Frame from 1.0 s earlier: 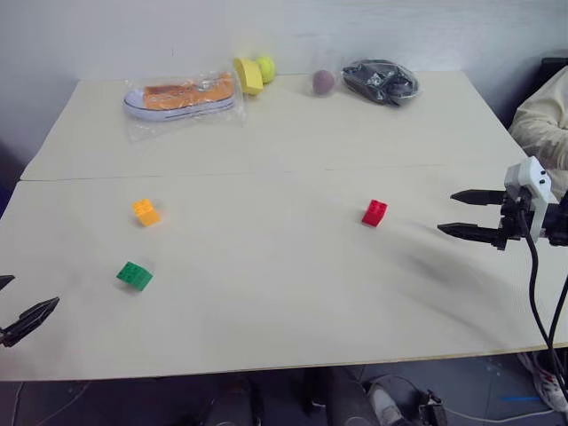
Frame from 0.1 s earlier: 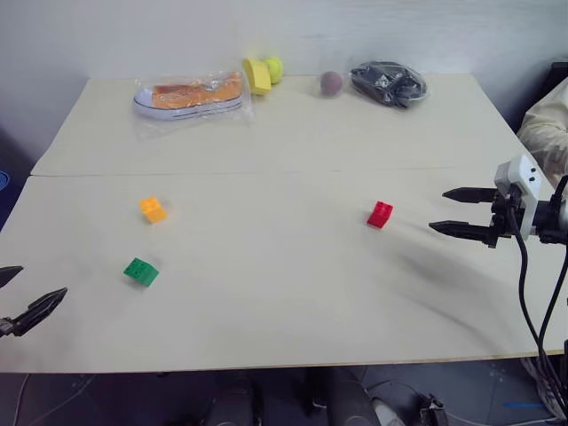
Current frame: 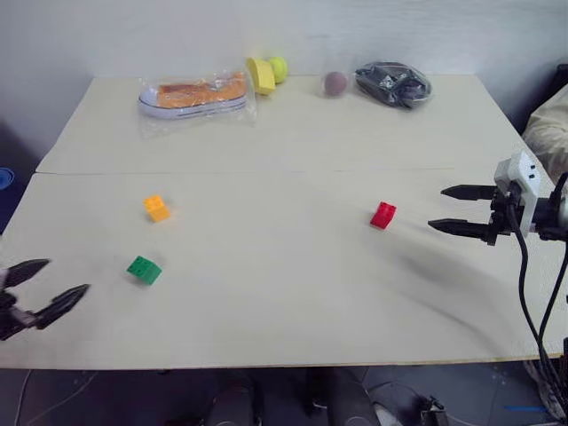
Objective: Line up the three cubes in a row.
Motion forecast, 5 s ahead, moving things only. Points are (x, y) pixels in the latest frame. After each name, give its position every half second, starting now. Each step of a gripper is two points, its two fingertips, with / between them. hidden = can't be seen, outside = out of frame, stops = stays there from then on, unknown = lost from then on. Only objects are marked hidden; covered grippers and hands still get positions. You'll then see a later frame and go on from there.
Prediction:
red cube: (383, 216) (382, 215) (380, 213) (358, 256) (345, 288) (341, 287) (348, 288) (344, 288) (351, 289) stops
green cube: (144, 270) (142, 272) (140, 272) (144, 270) hidden (146, 269) (152, 264) (147, 267) (205, 263) (279, 293) (286, 286)
orange cube: (156, 208) (155, 209) hidden hidden (162, 205) (156, 207) (165, 204) (160, 206) (168, 203) stops
left gripper: (51, 260)/(91, 285) (216, 212)/(228, 261) (255, 202)/(259, 259) (261, 227)/(261, 285) (265, 255)/(257, 313) (204, 244)/(217, 290) (104, 256)/(140, 275) (142, 257)/(163, 269) (205, 255)/(217, 272) (283, 283)/(285, 306) (290, 277)/(291, 300)
right gripper: (440, 193)/(428, 223) (380, 189)/(374, 221) (375, 206)/(370, 227) (353, 245)/(351, 268) (339, 277)/(339, 300) (335, 249)/(343, 294) (338, 218)/(346, 264) (332, 217)/(340, 266) (359, 242)/(369, 291) (388, 273)/(397, 324) (388, 269)/(394, 319)

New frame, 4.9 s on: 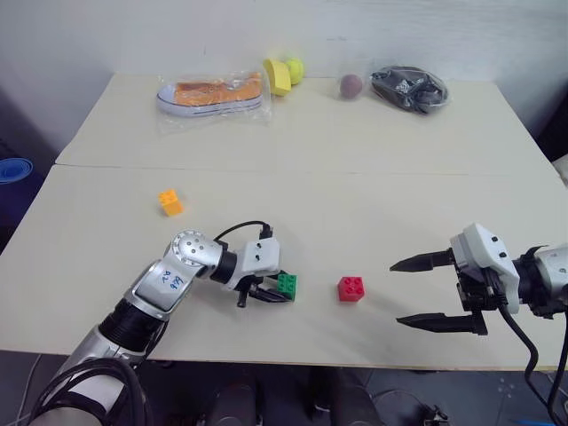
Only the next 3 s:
orange cube: (170, 202) (168, 203) (172, 202) (173, 202) (166, 205) (170, 217) (208, 265)
left gripper: (290, 277)/(292, 299) (288, 276)/(286, 304) (163, 269)/(185, 294) (110, 236)/(139, 263) (144, 212)/(162, 235) (174, 208)/(182, 228) (215, 255)/(216, 279)
right gripper: (390, 269)/(396, 319) (380, 267)/(387, 318) (363, 236)/(369, 283) (356, 216)/(360, 260) (365, 219)/(365, 263) (372, 225)/(370, 270) (375, 251)/(382, 302)

